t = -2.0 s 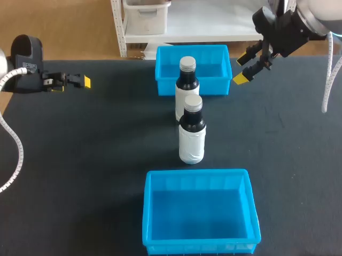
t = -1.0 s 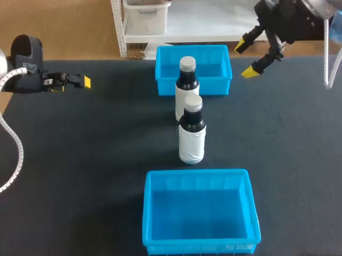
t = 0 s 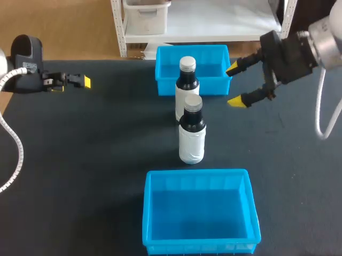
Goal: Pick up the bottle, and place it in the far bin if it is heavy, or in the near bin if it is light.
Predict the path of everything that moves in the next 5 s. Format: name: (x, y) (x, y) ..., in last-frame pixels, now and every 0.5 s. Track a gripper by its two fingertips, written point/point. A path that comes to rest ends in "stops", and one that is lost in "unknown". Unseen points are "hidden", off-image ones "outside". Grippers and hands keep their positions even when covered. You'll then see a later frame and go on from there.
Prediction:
dark bottle with white label and cap: (192, 131) (192, 131) (192, 131) (192, 131) (192, 131) (192, 131) (193, 131) (195, 128) (206, 115) (214, 113) (202, 131)
robot's right gripper: (229, 103)/(226, 76) (214, 115)/(214, 86) (209, 125)/(207, 98) (199, 126)/(197, 101) (191, 127)/(189, 103) (190, 129)/(188, 105) (186, 126)/(185, 108) (186, 119)/(186, 108) (197, 105)/(197, 94) (214, 97)/(211, 84) (203, 120)/(194, 106)

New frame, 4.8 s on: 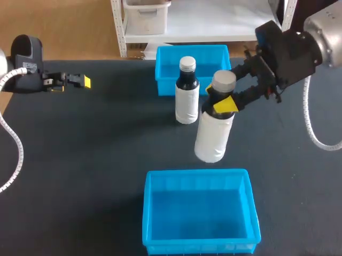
dark bottle with white label and cap: (216, 119) (181, 148) (177, 166) (174, 183) (173, 192) stops
robot's right gripper: (214, 107)/(207, 93) (180, 143)/(167, 128) (168, 170)/(154, 156) (169, 184)/(156, 171) (180, 191)/(155, 166) (224, 156)/(200, 133) (239, 116)/(227, 94) (222, 93)/(217, 74) (203, 86)/(200, 67) (189, 88)/(187, 68) (184, 88)/(182, 69)

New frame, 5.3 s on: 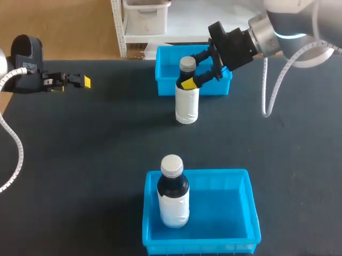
dark bottle with white label and cap: (187, 92) (187, 92) (187, 92) (187, 91) (187, 90) (192, 84) (200, 73) (212, 58) (218, 42) (204, 37) (183, 45)
robot's right gripper: (183, 86)/(182, 69) (181, 83)/(180, 72) (181, 82)/(180, 72) (182, 81)/(181, 72) (182, 81)/(181, 72) (183, 74)/(182, 65) (191, 62)/(191, 53) (207, 46)/(208, 36) (222, 25)/(222, 16) (195, 24)/(196, 15) (176, 34)/(177, 26)

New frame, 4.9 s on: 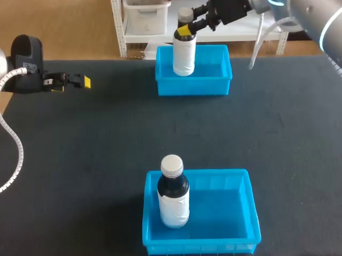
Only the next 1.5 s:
dark bottle with white label and cap: (184, 44) (178, 52) stops
robot's right gripper: (178, 32)/(179, 23) (171, 40)/(173, 31) (170, 42)/(173, 33) (172, 43)/(179, 27)

